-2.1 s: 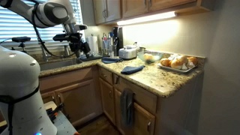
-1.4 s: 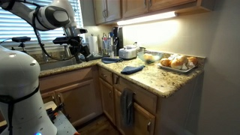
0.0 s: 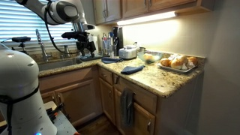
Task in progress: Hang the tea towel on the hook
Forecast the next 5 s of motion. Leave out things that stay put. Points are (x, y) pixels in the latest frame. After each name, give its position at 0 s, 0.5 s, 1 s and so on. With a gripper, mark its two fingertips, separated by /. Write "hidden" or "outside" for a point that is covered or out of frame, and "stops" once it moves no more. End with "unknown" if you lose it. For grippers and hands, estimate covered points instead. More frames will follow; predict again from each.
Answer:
gripper: (93, 57)/(85, 56) (103, 57)/(95, 56) (113, 60)/(104, 58) (113, 60)/(105, 59) (116, 59)/(108, 58) (123, 59)/(115, 57) (129, 62)/(121, 61) (131, 63)/(123, 62) (132, 63)/(124, 62) (136, 64)/(128, 63) (140, 67)/(131, 66)

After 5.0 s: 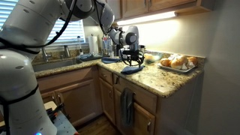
dark blue tea towel: (132, 70) (132, 70) (132, 70) (131, 70) (129, 70) (126, 69) (121, 69) (121, 69) (121, 70) (117, 69) (111, 69)
gripper: (140, 67)/(131, 66) (141, 68)/(133, 66) (142, 70)/(135, 69) (140, 68)/(138, 68) (138, 66)/(137, 66) (134, 63)/(133, 63) (127, 62)/(126, 62) (127, 62)/(126, 62) (126, 62)/(126, 62) (123, 61)/(122, 61) (116, 62)/(115, 62)

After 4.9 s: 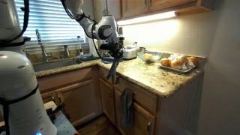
dark blue tea towel: (113, 69) (107, 71) (105, 74) (104, 78) (104, 78) (103, 81) (99, 85) (98, 87) (100, 89) (103, 92) (106, 95)
gripper: (118, 61)/(117, 61) (110, 65)/(109, 64) (108, 67)/(107, 67) (107, 70)/(106, 70) (108, 70)/(107, 70) (106, 72)/(105, 72) (102, 76)/(102, 76) (102, 79)/(101, 79) (104, 81)/(103, 80) (107, 84)/(106, 83) (109, 87)/(108, 87)

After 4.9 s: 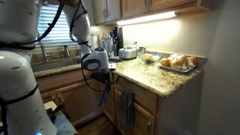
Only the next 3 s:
dark blue tea towel: (105, 94) (107, 96) (108, 97) (109, 98) (109, 99) (112, 100) (117, 100)
gripper: (109, 87)/(108, 86) (110, 88)/(110, 88) (111, 89)/(111, 89) (112, 90)/(111, 90) (113, 92)/(112, 91) (113, 94)/(112, 93) (116, 93)/(111, 90)

